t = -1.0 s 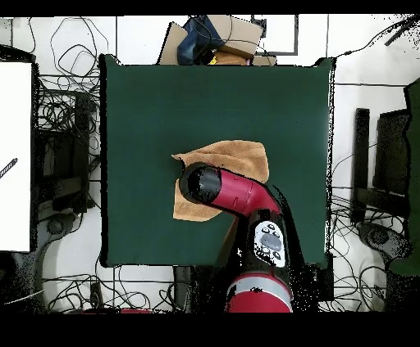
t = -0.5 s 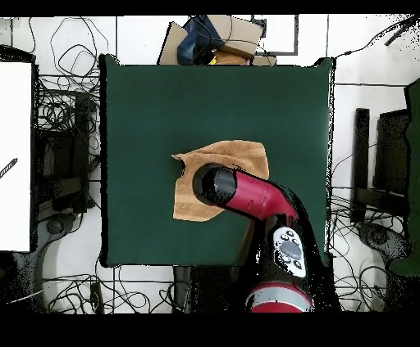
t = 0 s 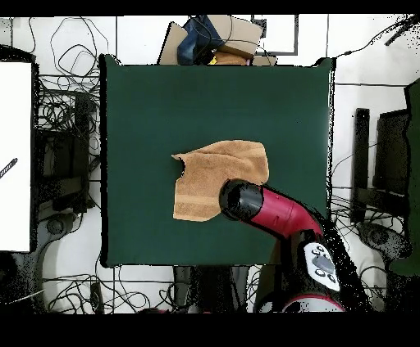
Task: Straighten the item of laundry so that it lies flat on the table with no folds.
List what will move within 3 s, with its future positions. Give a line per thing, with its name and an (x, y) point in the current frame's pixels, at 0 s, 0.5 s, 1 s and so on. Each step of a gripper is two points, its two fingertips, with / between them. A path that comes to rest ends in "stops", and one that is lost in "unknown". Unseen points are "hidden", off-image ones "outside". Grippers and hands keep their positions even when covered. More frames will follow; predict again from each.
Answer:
gripper: (242, 190)/(242, 190) (241, 192)/(241, 192) (241, 192)/(241, 192) (240, 192)/(240, 192) (240, 189)/(240, 189) (239, 183)/(239, 183) (236, 180)/(236, 180)

